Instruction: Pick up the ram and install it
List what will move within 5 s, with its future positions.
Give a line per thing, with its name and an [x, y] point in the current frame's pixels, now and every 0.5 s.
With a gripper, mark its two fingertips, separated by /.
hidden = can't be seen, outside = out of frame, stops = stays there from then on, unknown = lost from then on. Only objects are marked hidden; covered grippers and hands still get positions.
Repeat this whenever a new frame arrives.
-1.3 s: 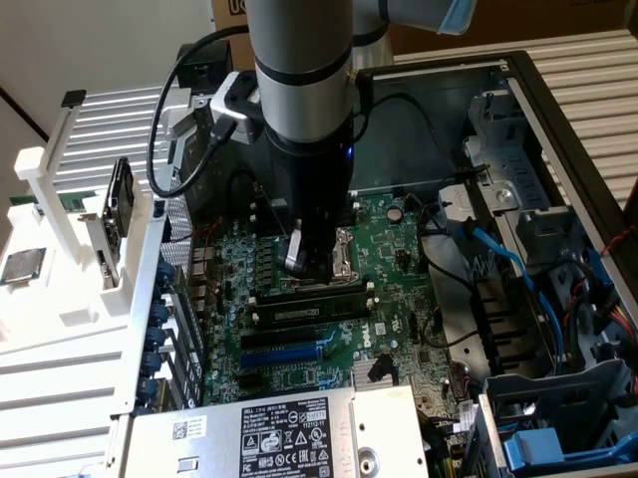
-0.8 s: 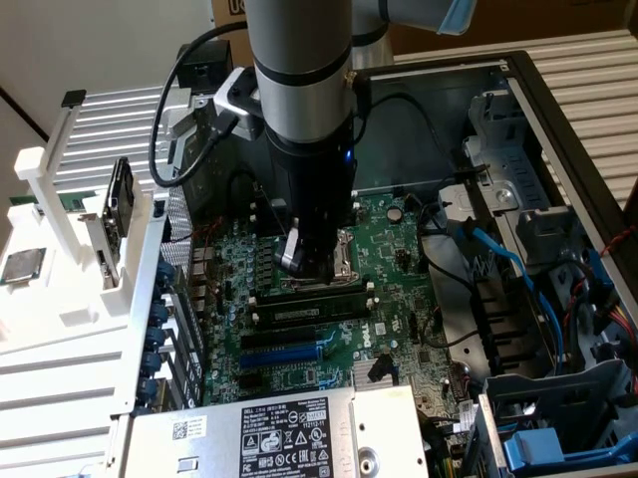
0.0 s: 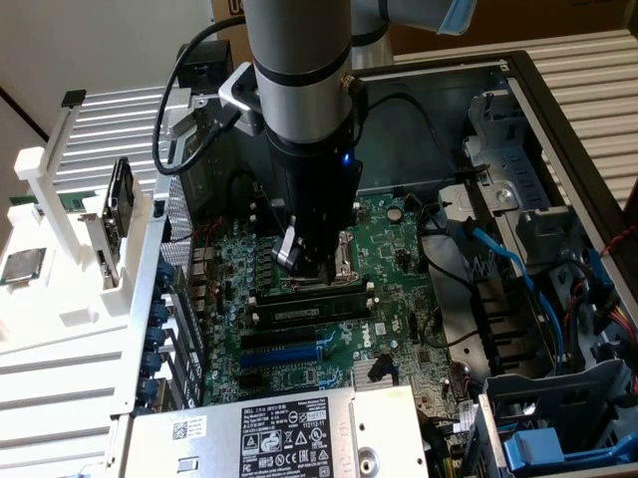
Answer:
black robot gripper: [331, 283]/[326, 282] [332, 283]/[327, 282] [332, 284]/[327, 282] [332, 285]/[328, 282] [333, 285]/[329, 282] [333, 285]/[329, 282] [332, 286]/[328, 283] [329, 287]/[325, 283] [325, 288]/[322, 284] [321, 288]/[318, 285] [319, 289]/[316, 285]

